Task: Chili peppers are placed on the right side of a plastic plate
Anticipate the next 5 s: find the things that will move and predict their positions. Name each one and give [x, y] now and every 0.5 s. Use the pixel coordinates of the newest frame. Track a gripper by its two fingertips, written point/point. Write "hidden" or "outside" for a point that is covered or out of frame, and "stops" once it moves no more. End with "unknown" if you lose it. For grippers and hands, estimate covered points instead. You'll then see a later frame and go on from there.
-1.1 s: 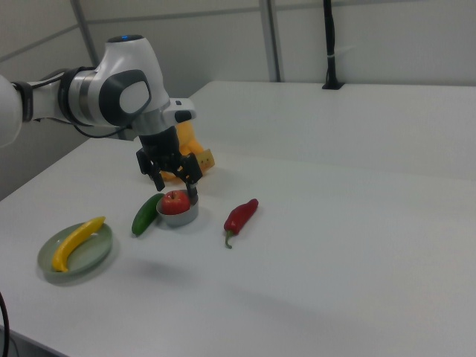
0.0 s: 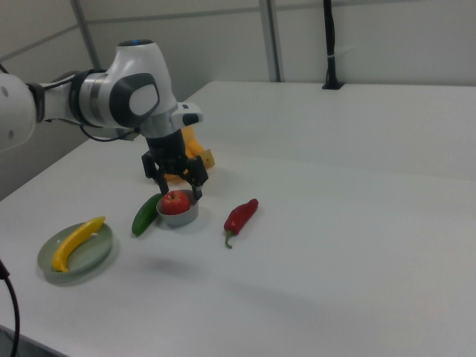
red chili pepper: [240, 219] [240, 219] [240, 219] [242, 213] [244, 208] [221, 207] [189, 209] [158, 224] [127, 244] [107, 259] [109, 261]
gripper: [199, 198]/[168, 194] [229, 198]/[200, 193] [251, 219]/[225, 214] [249, 227]/[235, 224] [249, 220]/[238, 217] [243, 199]/[232, 197] [203, 207]/[192, 206] [141, 238]/[129, 237] [112, 266]/[100, 265] [113, 259]/[97, 257] [125, 243]/[98, 239]

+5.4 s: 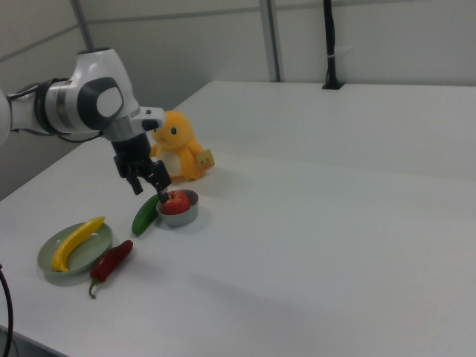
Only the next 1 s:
gripper: [164, 201]/[140, 195] [188, 197]/[163, 190] [194, 198]/[169, 188]

